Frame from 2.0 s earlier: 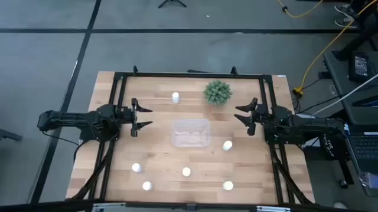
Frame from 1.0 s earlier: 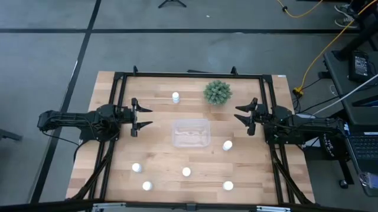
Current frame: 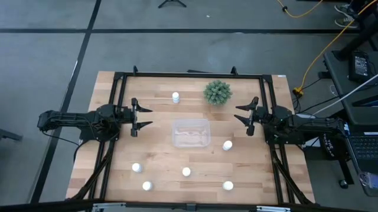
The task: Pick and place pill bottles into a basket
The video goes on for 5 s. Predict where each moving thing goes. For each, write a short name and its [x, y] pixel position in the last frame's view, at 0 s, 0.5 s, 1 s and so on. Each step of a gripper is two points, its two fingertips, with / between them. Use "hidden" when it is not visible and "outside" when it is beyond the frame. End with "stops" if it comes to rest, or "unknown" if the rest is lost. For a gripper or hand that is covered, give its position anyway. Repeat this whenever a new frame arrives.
robot's left gripper: [153, 112]/[153, 122] [153, 112]/[153, 122] [151, 112]/[149, 121] [145, 94]/[144, 97] [141, 90]/[143, 93] [128, 76]/[127, 85] [173, 70]/[177, 81] [175, 76]/[182, 87] [172, 84]/[179, 95] [173, 89]/[179, 100] [172, 90]/[178, 100]
robot's right gripper: [234, 115]/[236, 107] [234, 115]/[235, 108] [237, 111]/[237, 106] [248, 97]/[250, 91] [250, 96]/[252, 89] [257, 91]/[259, 84] [257, 93]/[258, 86] [256, 99]/[256, 91] [253, 100]/[254, 92] stops

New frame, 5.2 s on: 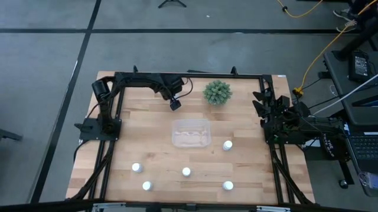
white pill bottle: [176, 98] [176, 98] [176, 98] [176, 98] [176, 98] [176, 98] [177, 99] [182, 104] [186, 110] hidden hidden
robot's left gripper: [170, 96]/[176, 106] [172, 91]/[180, 101] [174, 88]/[181, 98] [172, 91]/[179, 100] [172, 92]/[178, 100] [175, 93]/[178, 98] [176, 96]/[179, 100] [180, 90]/[184, 95] [189, 103]/[192, 108] [182, 115]/[184, 121] [179, 124]/[181, 130]
robot's right gripper: [252, 100]/[253, 92] [252, 100]/[253, 92] [253, 100]/[253, 92] [252, 100]/[253, 92] [252, 100]/[253, 92] [252, 100]/[253, 92] [252, 100]/[253, 92] [245, 101]/[247, 94] [252, 98]/[254, 90] [259, 95]/[260, 88] [260, 96]/[260, 88]

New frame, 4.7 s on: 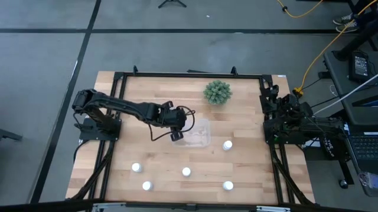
robot's left gripper: [180, 119]/[182, 125] [181, 126]/[183, 132] [181, 128]/[183, 133] [182, 126]/[186, 137] [179, 112]/[184, 125] [170, 77]/[181, 89] [157, 73]/[171, 84] [145, 85]/[157, 96] [152, 96]/[160, 110] [149, 96]/[158, 109] [144, 91]/[155, 103]
robot's right gripper: [260, 95]/[260, 87] [260, 96]/[260, 88] [261, 96]/[260, 88] [260, 97]/[260, 89] [261, 101]/[259, 92] [264, 96]/[264, 86] [248, 118]/[249, 110] [229, 143]/[232, 136] [213, 156]/[213, 147] [219, 141]/[220, 132] [242, 138]/[244, 132]

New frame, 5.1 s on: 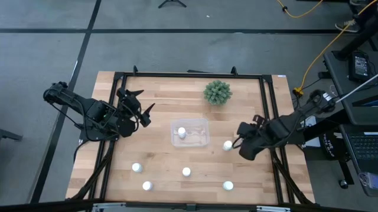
white pill bottle: [227, 145] [227, 145] [227, 145] [227, 145] hidden hidden hidden hidden [223, 147] [217, 136] [207, 128]
robot's right gripper: [242, 141]/[245, 134] [237, 142]/[239, 136] [235, 145]/[240, 135] [229, 149]/[234, 136] [227, 151]/[232, 138] [229, 149]/[234, 137] [226, 151]/[231, 139] [225, 150]/[229, 141] [223, 149]/[225, 144] [220, 138]/[222, 132] [205, 131]/[206, 125]

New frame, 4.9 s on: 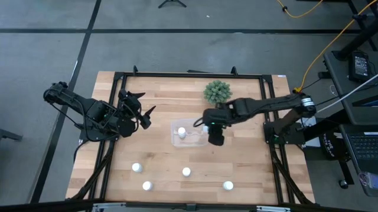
white pill bottle: [207, 128] hidden hidden hidden hidden [200, 128] stops
robot's left gripper: [146, 94]/[156, 106] [146, 95]/[156, 106] [146, 94]/[156, 106] [146, 95]/[156, 107] [146, 94]/[156, 107] [146, 95]/[156, 107] [147, 96]/[157, 109] [151, 110]/[157, 124] [141, 144]/[142, 158] [131, 163]/[135, 177] [133, 162]/[142, 173]
robot's right gripper: [209, 131]/[210, 124] [198, 133]/[198, 127] [195, 128]/[196, 122] [200, 132]/[201, 126] [200, 133]/[201, 127] [200, 134]/[202, 123] [203, 127]/[205, 115] [222, 107]/[228, 95] [230, 107]/[237, 98] [224, 104]/[229, 91] [224, 103]/[229, 89]

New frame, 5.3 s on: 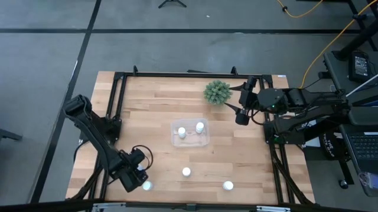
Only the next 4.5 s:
white pill bottle: [138, 168] [139, 168] [140, 167] [154, 158] hidden hidden hidden hidden hidden [193, 127]
robot's left gripper: [133, 164]/[143, 173] [133, 163]/[143, 171] [136, 166]/[141, 170] [153, 157]/[157, 162] [177, 142]/[179, 148] [193, 136]/[193, 142] [193, 137]/[193, 143] [192, 128]/[192, 134] [191, 126]/[193, 134] [186, 121]/[189, 133]
robot's right gripper: [225, 103]/[229, 89] [225, 103]/[228, 89] [225, 103]/[228, 89] [225, 104]/[229, 89] [229, 104]/[233, 90] [237, 103]/[242, 90] stops

